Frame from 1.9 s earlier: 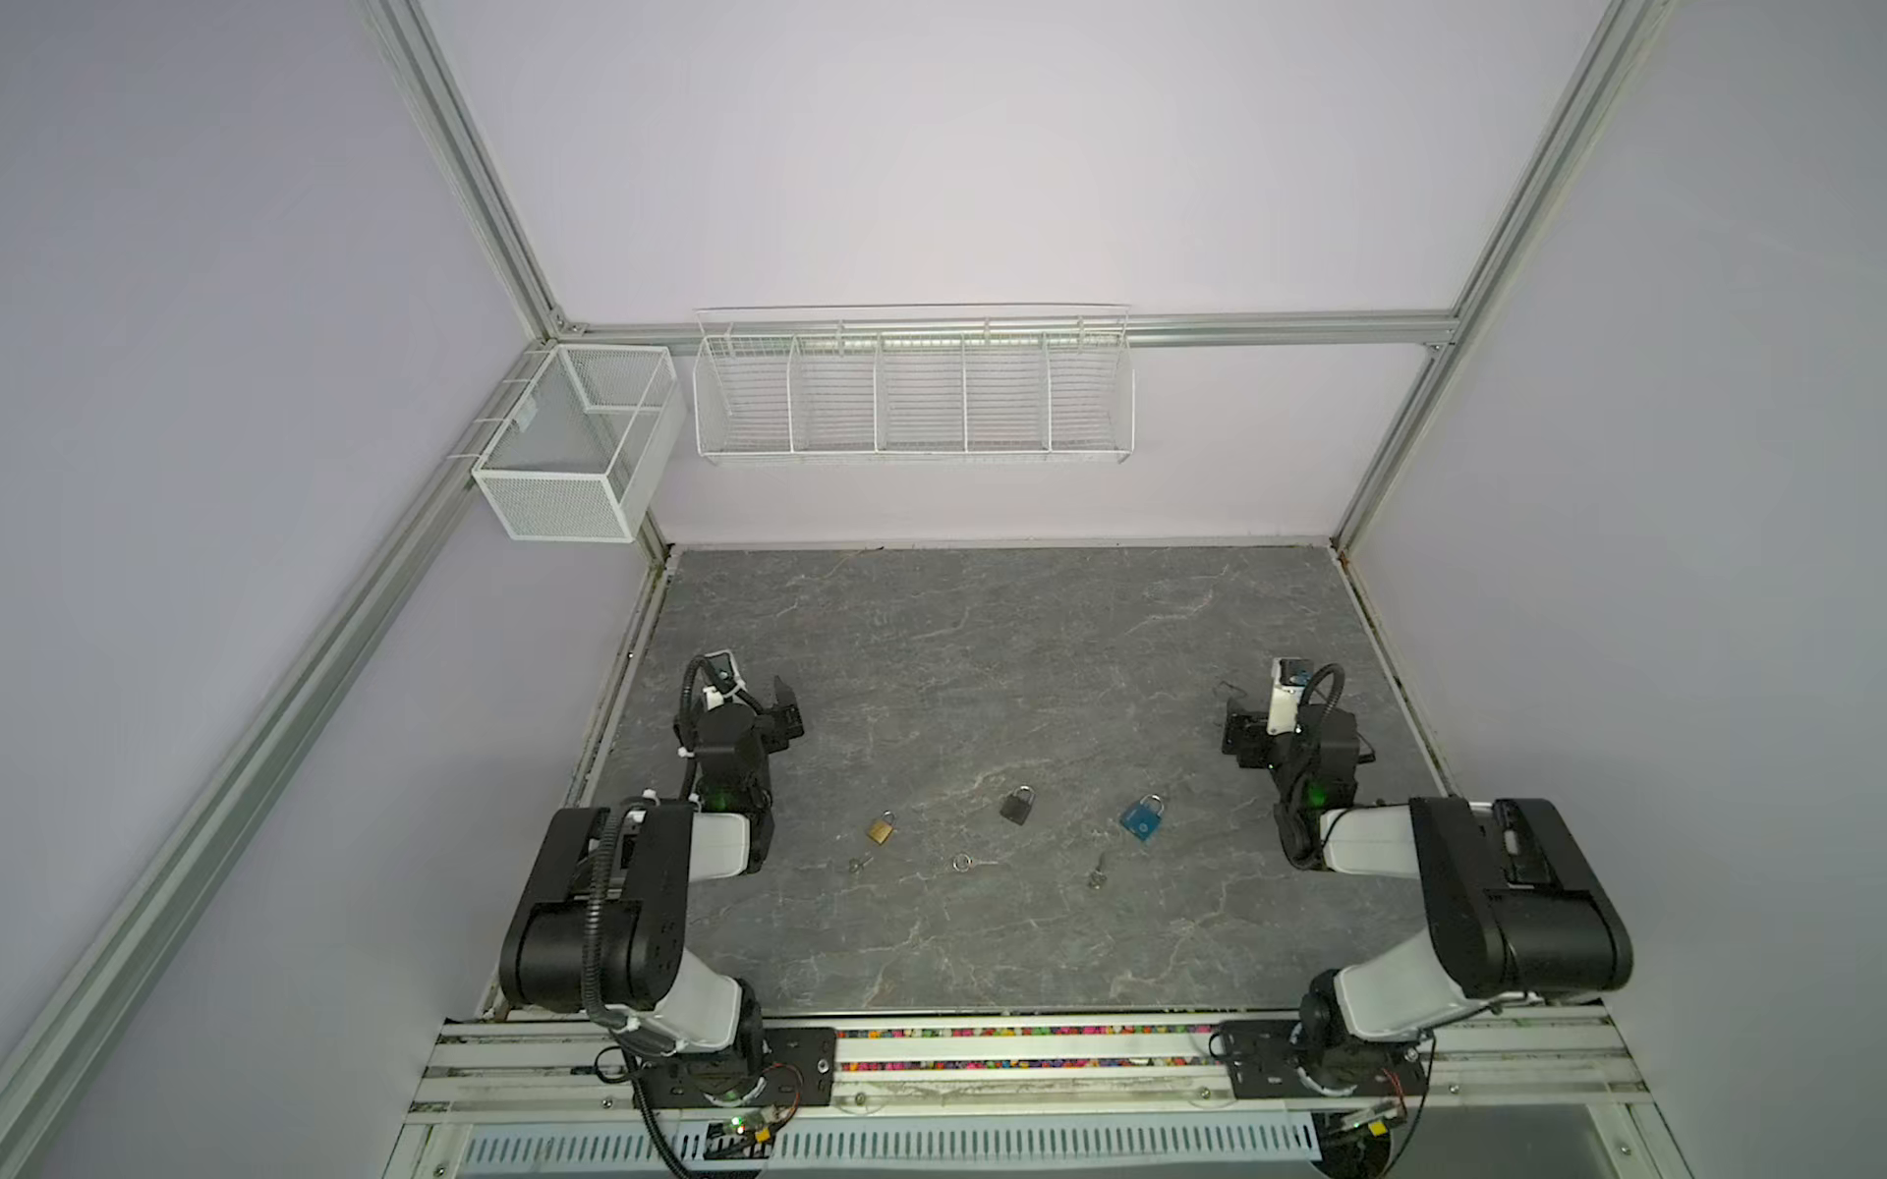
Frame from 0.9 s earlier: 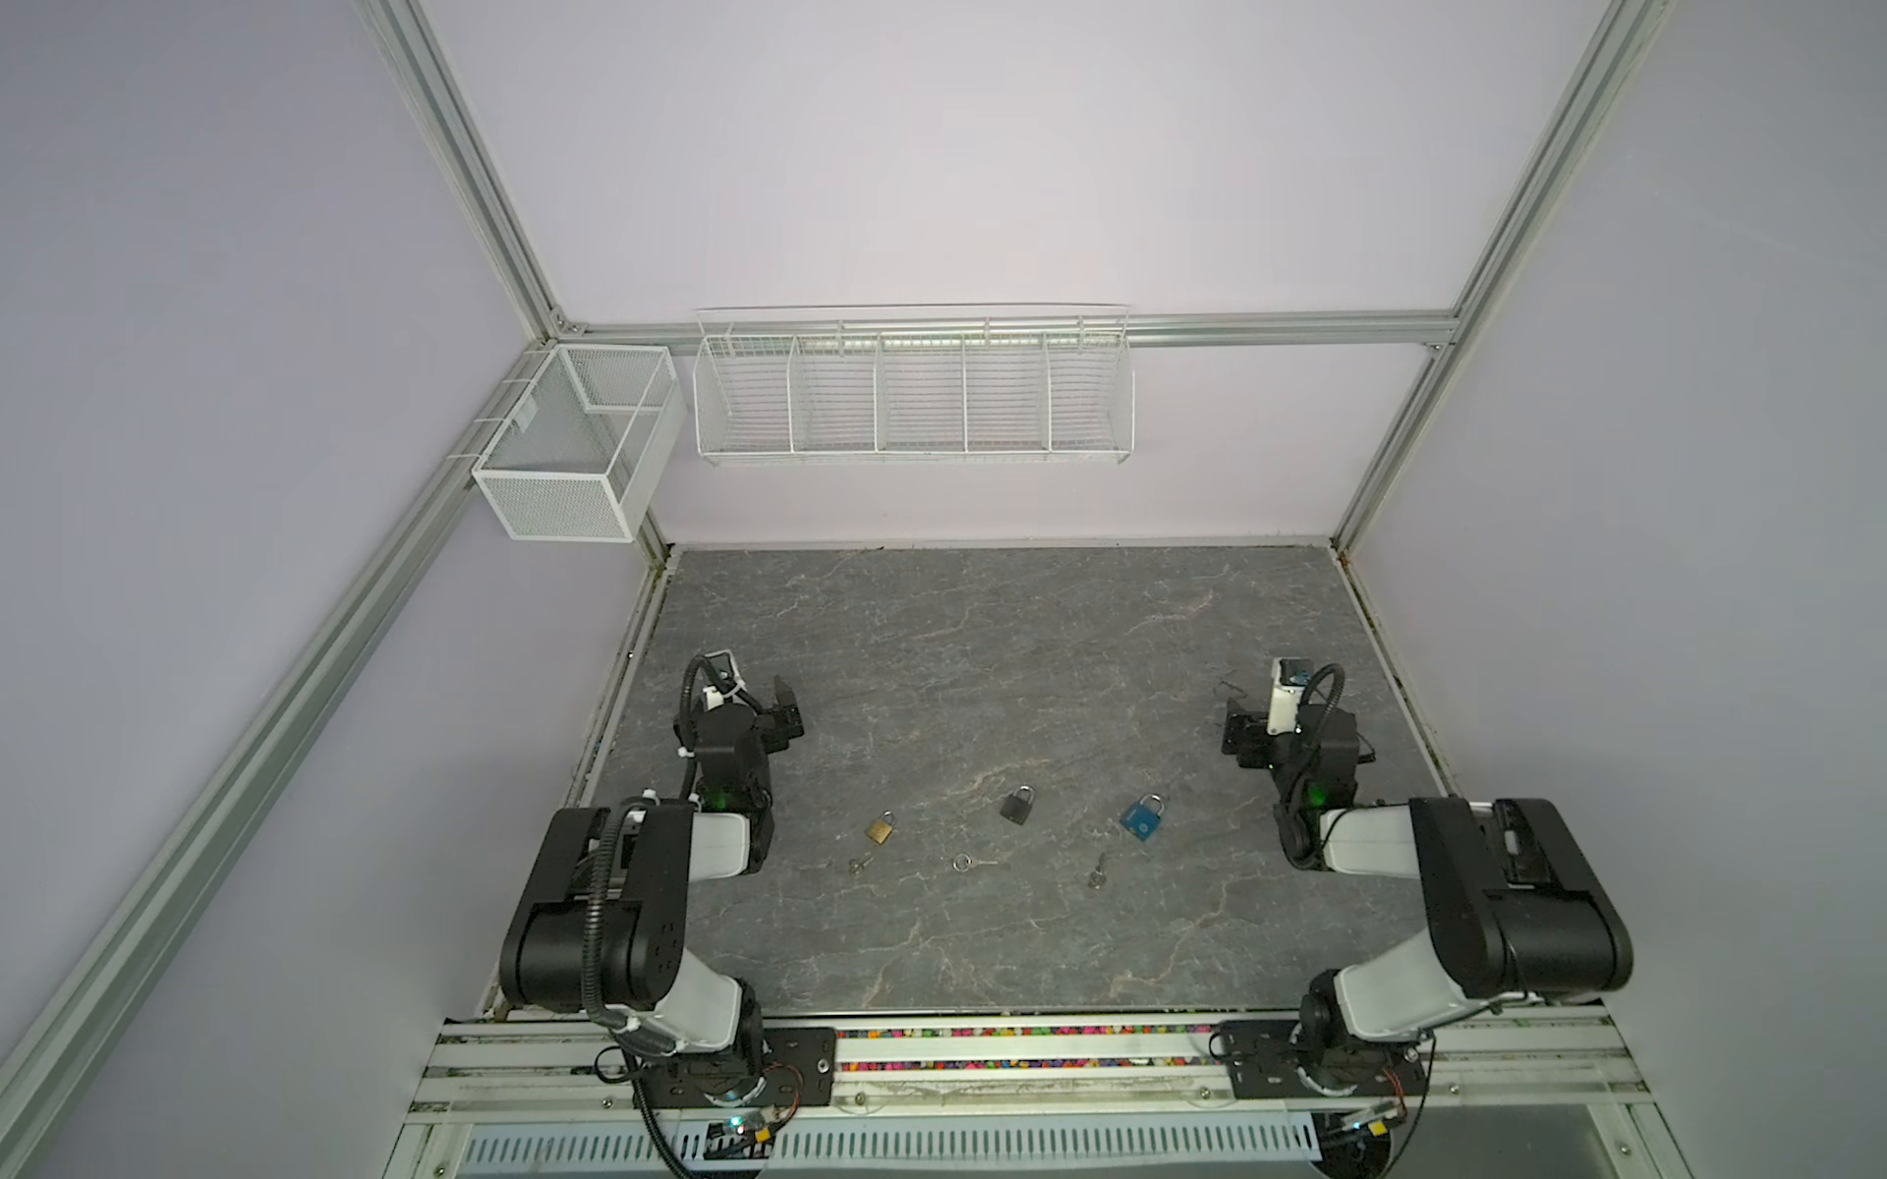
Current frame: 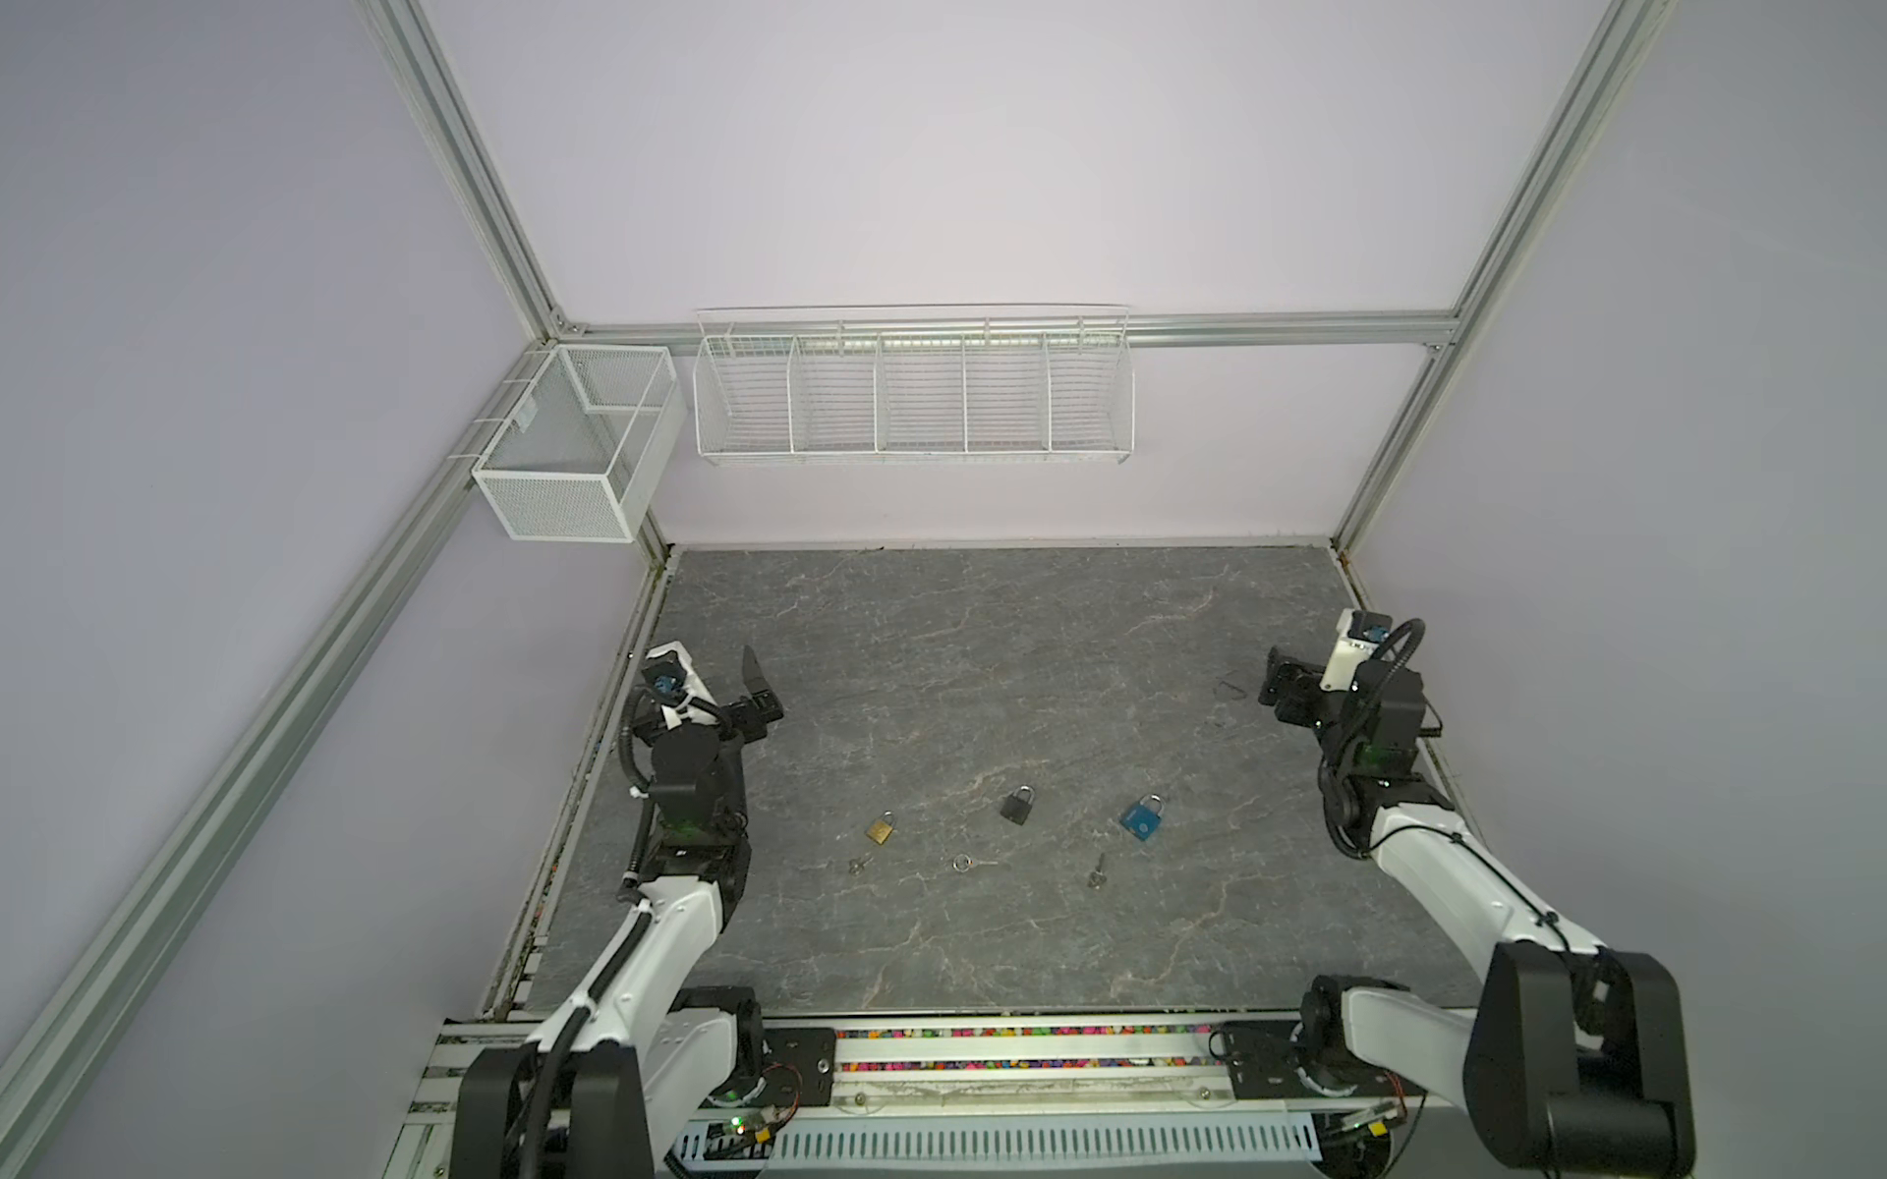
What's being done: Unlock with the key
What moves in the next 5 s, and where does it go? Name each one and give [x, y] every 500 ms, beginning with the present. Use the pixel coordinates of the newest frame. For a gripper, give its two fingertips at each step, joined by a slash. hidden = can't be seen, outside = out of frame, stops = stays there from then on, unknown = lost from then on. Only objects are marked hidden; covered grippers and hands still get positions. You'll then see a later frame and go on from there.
left gripper: [678, 651]/[746, 646] [666, 684]/[731, 660] [752, 707]/[817, 684] [891, 744]/[941, 745] [954, 771]/[1001, 774] [962, 763]/[1010, 769] [968, 763]/[1015, 767] [970, 762]/[1017, 766] [970, 760]/[1017, 765] [964, 748]/[1020, 751] [985, 727]/[1031, 744]
right gripper: [1274, 646]/[1339, 660] [1259, 684]/[1297, 675] [1203, 704]/[1235, 690] [1122, 796]/[1143, 765] [1096, 875]/[1113, 834] [1087, 889]/[1102, 852] [1084, 881]/[1100, 854] [1086, 877]/[1098, 862] [1086, 872]/[1093, 865] [1091, 843]/[1095, 837] [1089, 796]/[1092, 790]

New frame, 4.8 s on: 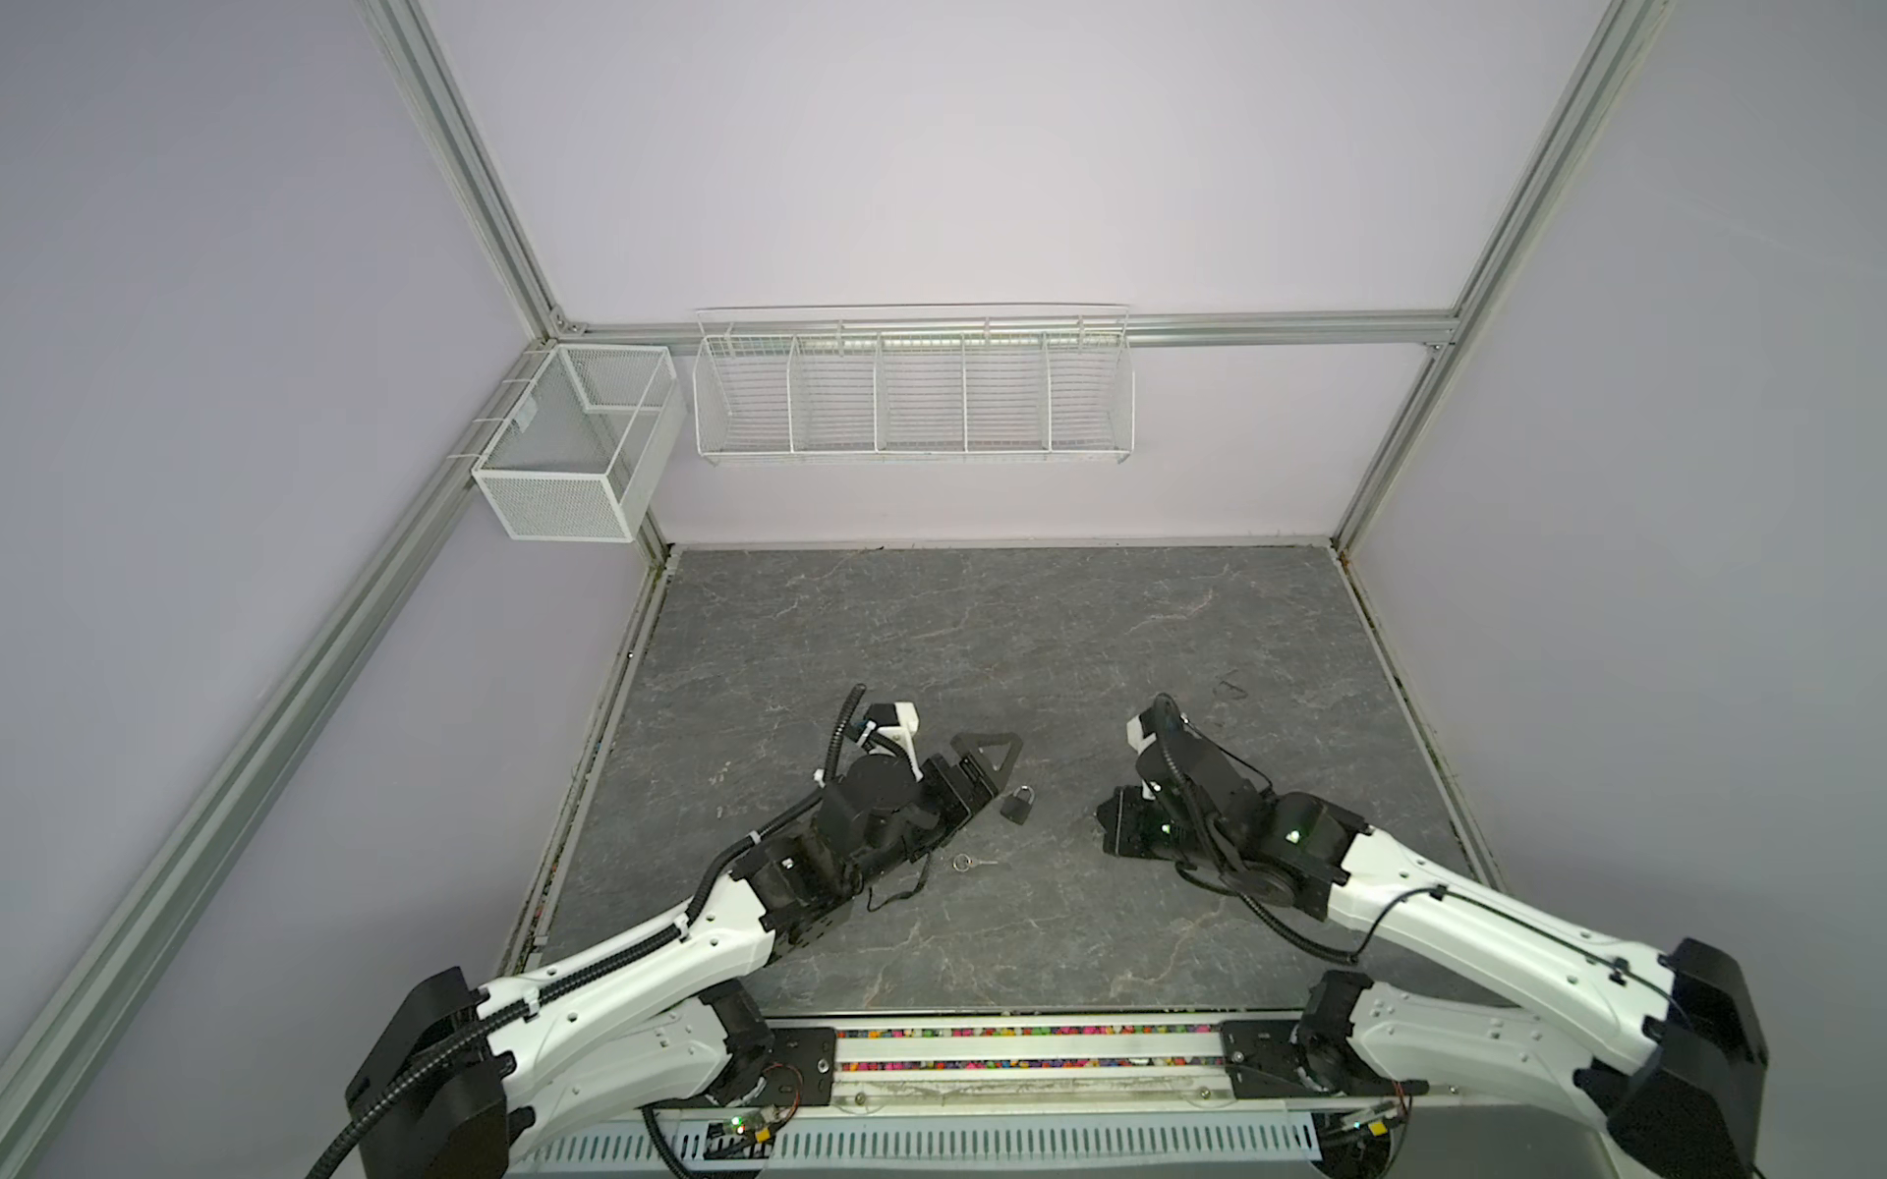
silver key: hidden [1064, 749] [1054, 741] [1038, 732] [1027, 734] stops
left gripper: [958, 734]/[1023, 737] [1038, 712]/[1045, 757] [1056, 696]/[1051, 754] [1045, 685]/[1048, 744] [1037, 680]/[1039, 749] [1031, 686]/[1032, 748] [1026, 685]/[1029, 747] [1023, 691]/[1025, 743] [1023, 700]/[1024, 731] stops
right gripper: [1097, 814]/[1100, 808] [1073, 760]/[1075, 755] [1055, 735]/[1057, 729] [1040, 726]/[1041, 719] [1028, 728]/[1030, 720] [1033, 728]/[1034, 721] [1024, 731]/[1026, 722] [1017, 733]/[1020, 725] [1023, 734]/[1026, 728] stops

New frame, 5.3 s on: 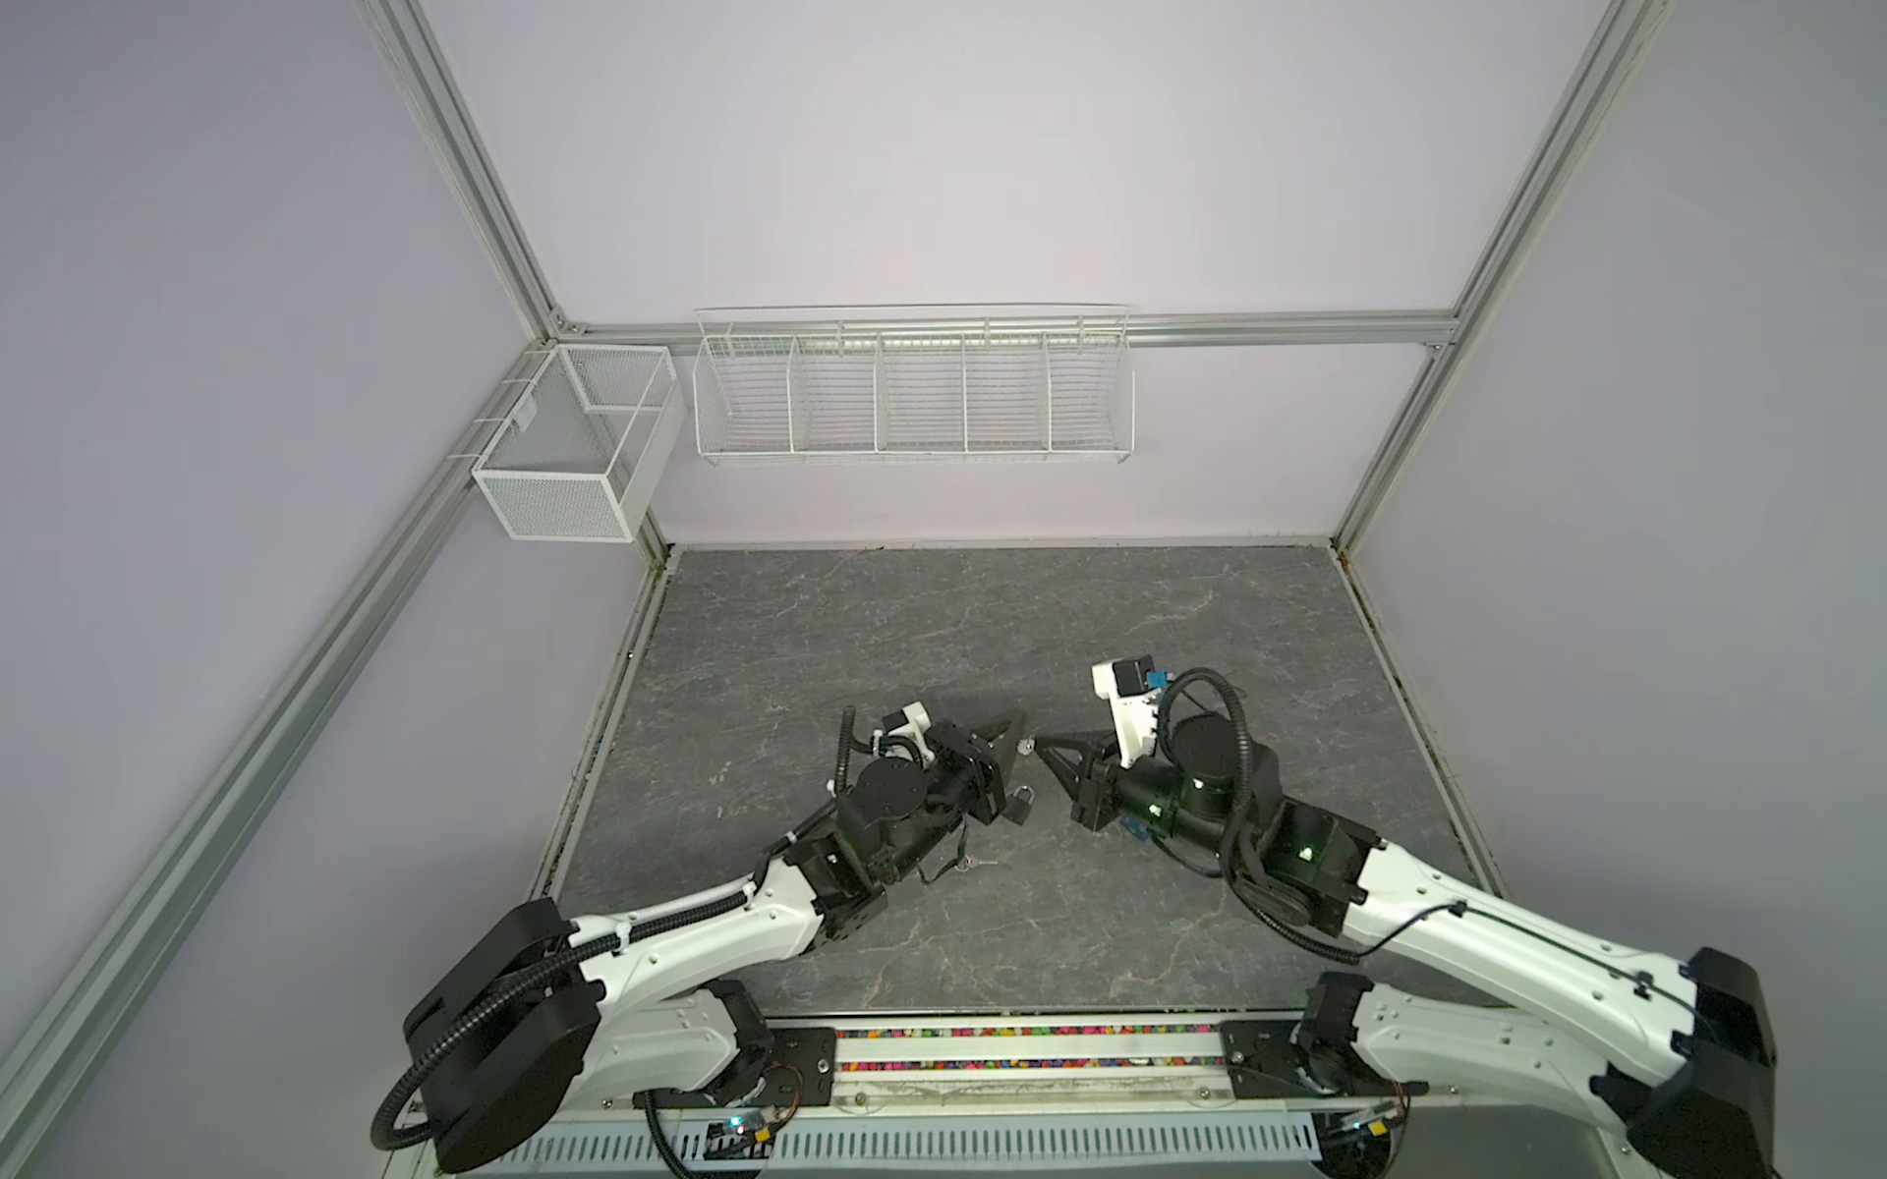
silver key: [1023, 746] [1031, 712] [1053, 707] [1064, 704] [1076, 704] [1076, 704] [1076, 702] [1076, 698] [1082, 699] [1125, 732] [1198, 818]
left gripper: [1023, 719]/[1026, 725] [1031, 677]/[1037, 685] [1058, 657]/[1064, 666] [1076, 657]/[1079, 666] [1085, 657]/[1088, 666] [1091, 657]/[1094, 666] [1093, 660]/[1096, 666] [1094, 658]/[1097, 666] [1081, 653]/[1092, 664] [1062, 664]/[1088, 673] [1100, 724]/[1125, 734]
right gripper: [1032, 743]/[1035, 737] [1061, 741]/[1081, 731] [1082, 731]/[1097, 719] [1067, 716]/[1076, 704] [1073, 725]/[1085, 707] [1073, 719]/[1085, 704] [1073, 714]/[1085, 702] [1073, 712]/[1087, 702] [1083, 716]/[1094, 707] [1128, 755]/[1136, 747] [1200, 837]/[1206, 831]

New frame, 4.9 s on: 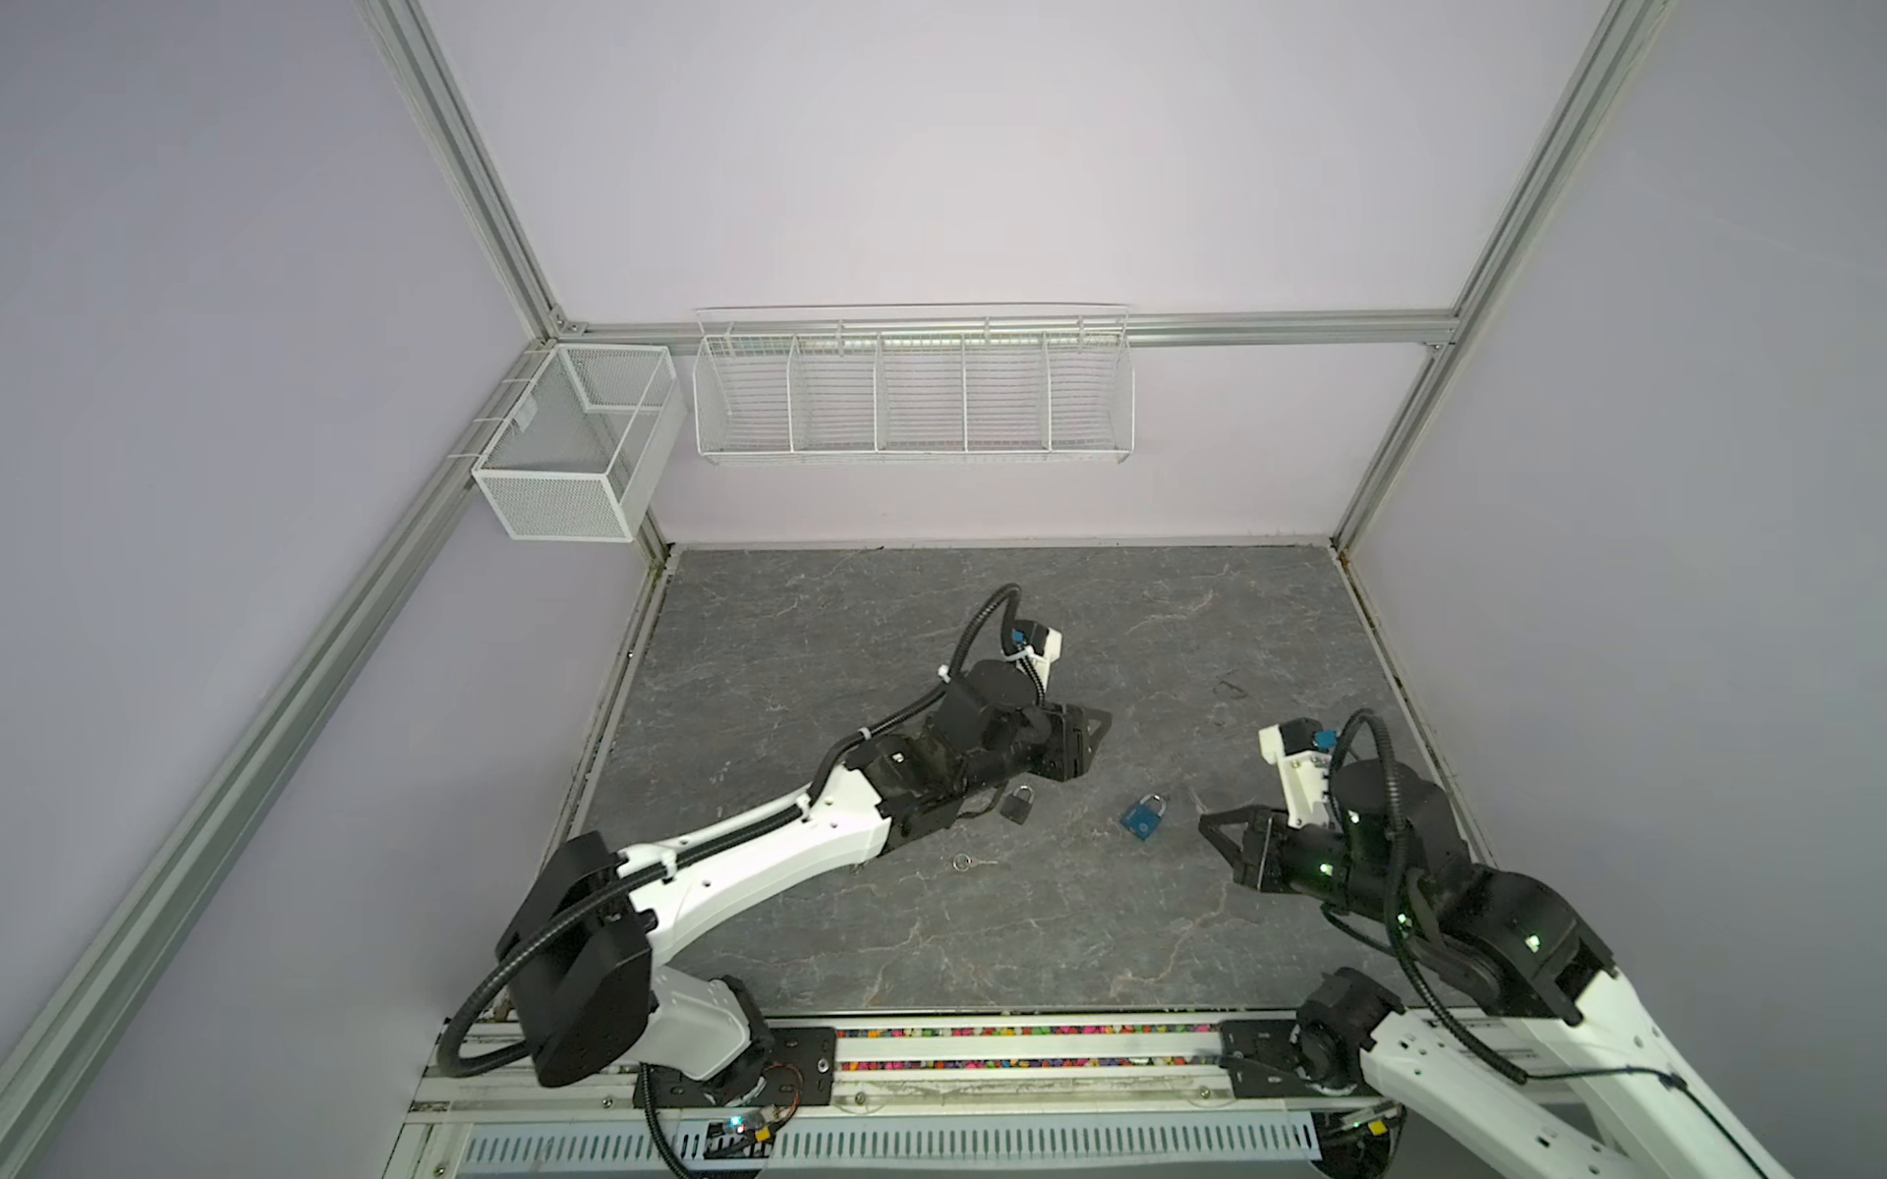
blue padlock: [1144, 816] [1144, 816] [1144, 816] hidden hidden hidden hidden hidden hidden hidden [1020, 716]
silver key: [1194, 802] [1209, 863] [1214, 873] [1215, 872] [1213, 871] [1210, 863] [1200, 828] [1134, 787] [1070, 767] [1043, 753] [1040, 742]
left gripper: [1088, 707]/[1112, 716] [1135, 771]/[1163, 783] [1142, 805]/[1176, 824] [1139, 815]/[1172, 836] [1138, 816]/[1166, 835] [1133, 807]/[1156, 824] [1107, 761]/[1130, 774] [1054, 740]/[1076, 750] [1027, 730]/[1046, 739] [1023, 725]/[1040, 730] [1020, 722]/[1038, 725]
right gripper: [1197, 822]/[1203, 816] [1209, 876]/[1215, 870] [1214, 887]/[1218, 881] [1215, 885]/[1220, 879] [1215, 883]/[1219, 877] [1213, 875]/[1216, 869] [1203, 845]/[1206, 839] [1137, 805]/[1142, 799] [1076, 782]/[1079, 776] [1049, 768]/[1052, 762] [1046, 760]/[1049, 751]

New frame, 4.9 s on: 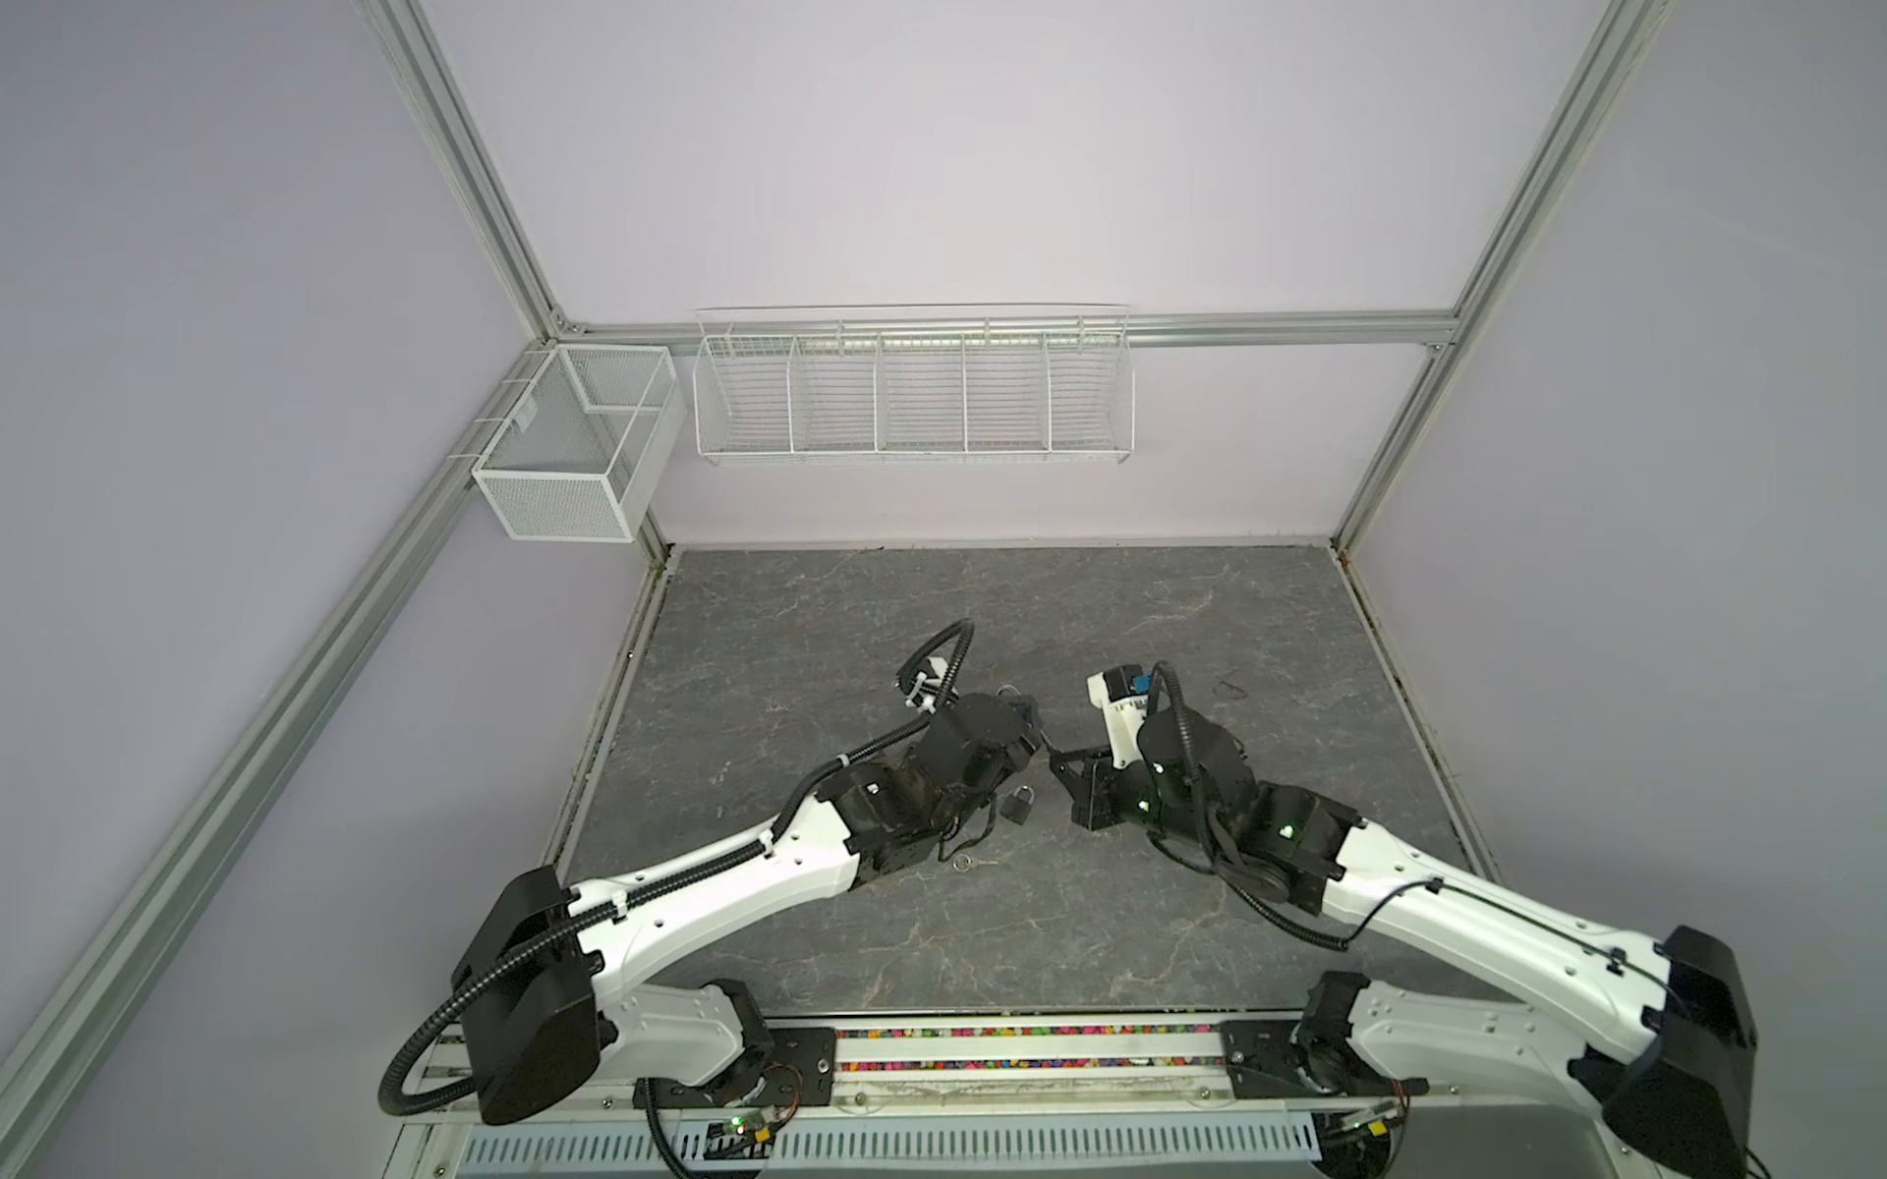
blue padlock: [1020, 716] [1019, 715] [1018, 714] [1017, 711] [1015, 707] [1016, 702] [1023, 687] [1034, 669] [1029, 663] [1009, 669] [969, 699]
silver key: [1041, 743] [1037, 741] [1032, 739] [1029, 735] [1027, 731] [1030, 727] [1038, 715] [1049, 697] [1045, 691] [1026, 700] [979, 738]
left gripper: [1020, 722]/[1038, 725] [1018, 720]/[1036, 722] [1016, 718]/[1034, 719] [1014, 714]/[1032, 714] [1012, 710]/[1030, 710] [1013, 702]/[1031, 704] [1020, 683]/[1038, 688] [1031, 657]/[1049, 665] [1025, 648]/[1042, 657] [1006, 656]/[1022, 664] [964, 691]/[986, 700]
right gripper: [1047, 760]/[1050, 752] [1041, 756]/[1045, 748] [1036, 752]/[1041, 745] [1032, 746]/[1038, 741] [1030, 741]/[1036, 733] [1033, 736]/[1037, 727] [1041, 722]/[1044, 713] [1050, 702]/[1055, 694] [1040, 698]/[1050, 689] [1023, 705]/[1041, 695] [1011, 722]/[1043, 705]

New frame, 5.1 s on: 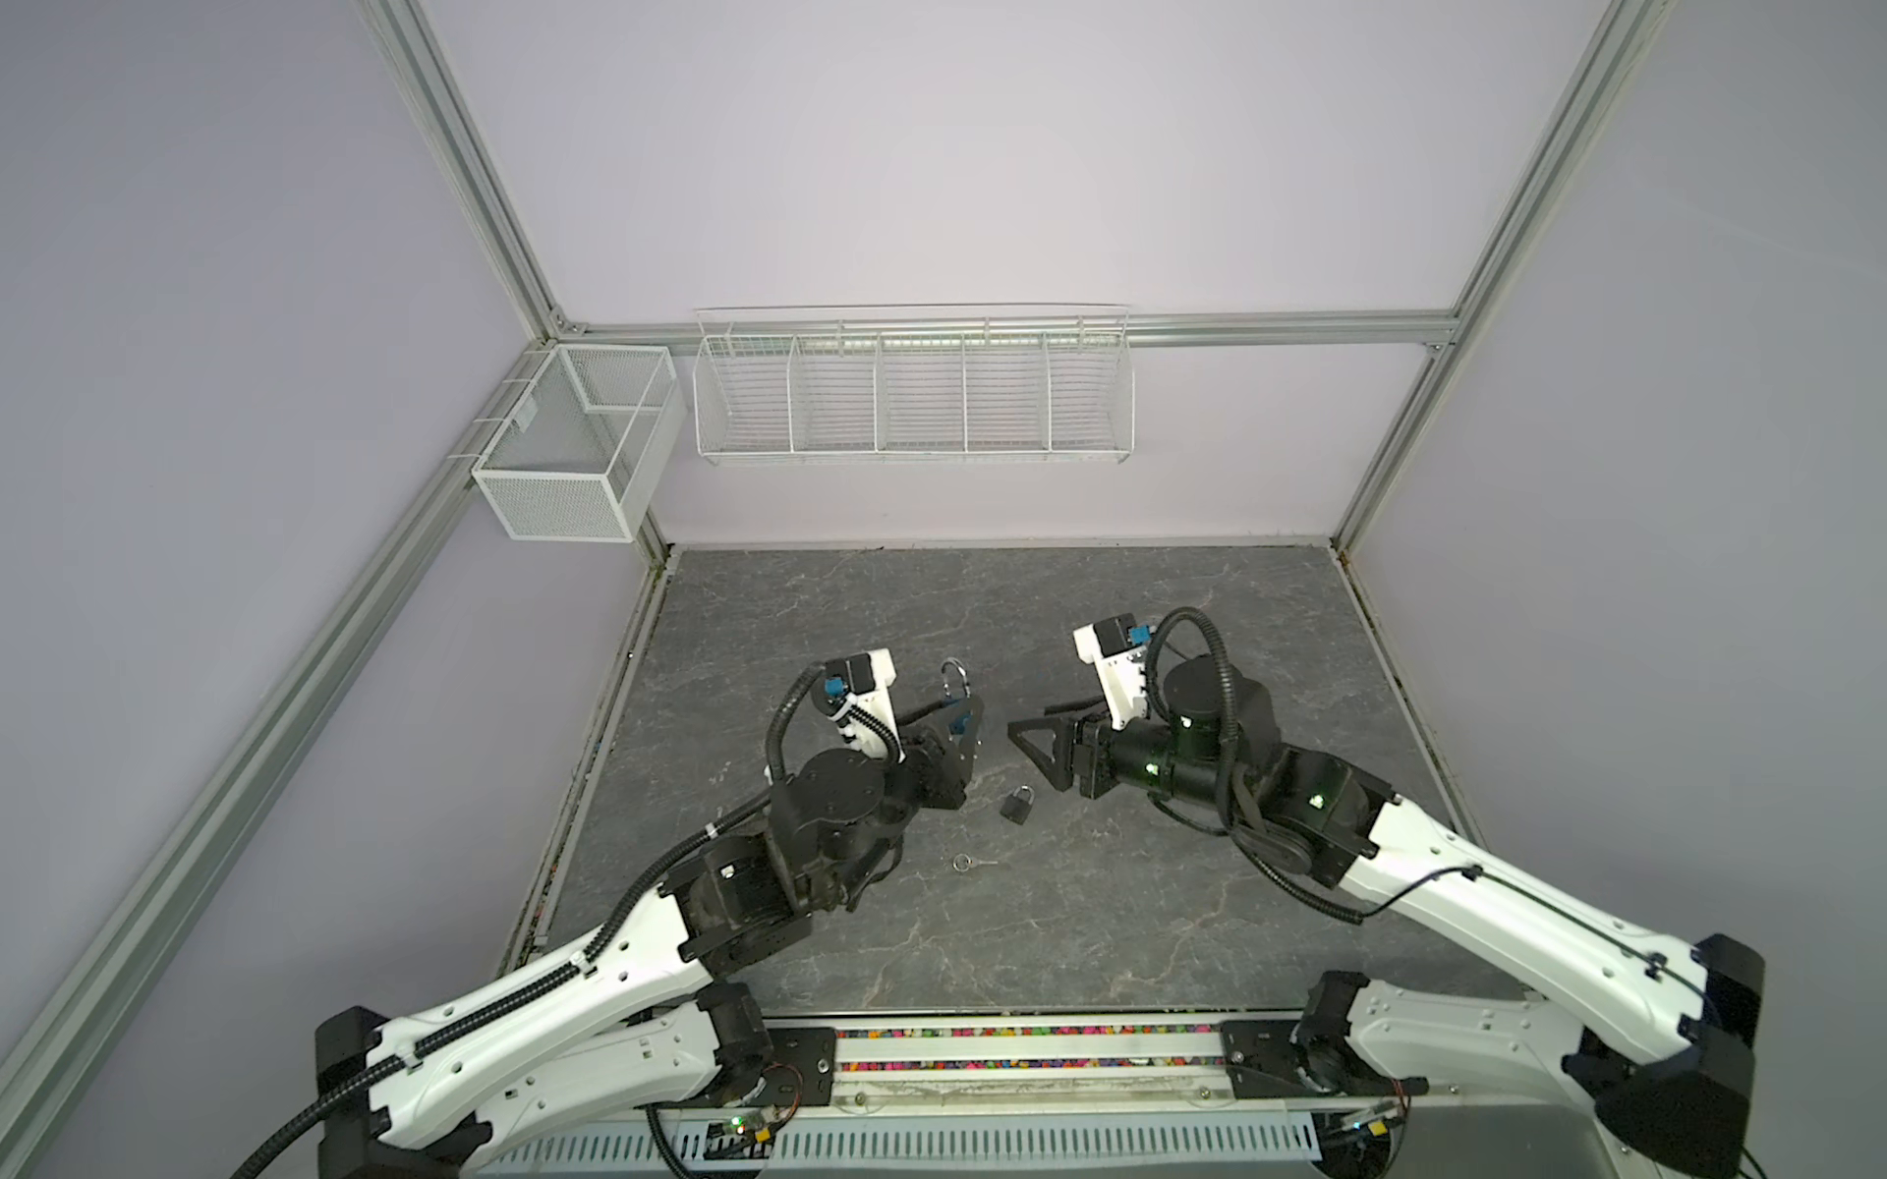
blue padlock: [961, 704] [940, 772] [970, 784] stops
left gripper: [955, 699]/[979, 707] [932, 772]/[961, 787] [958, 778]/[985, 796] [958, 775]/[985, 793] [958, 775]/[985, 793] [958, 778]/[982, 796] [955, 775]/[979, 793] stops
right gripper: [1008, 725]/[1044, 707] [1002, 737]/[1038, 719] [964, 737]/[991, 728] [955, 734]/[982, 734] [967, 734]/[988, 743] [979, 734]/[997, 746] [994, 752]/[1011, 769] [1005, 760]/[1026, 766] [988, 763]/[1011, 769] stops

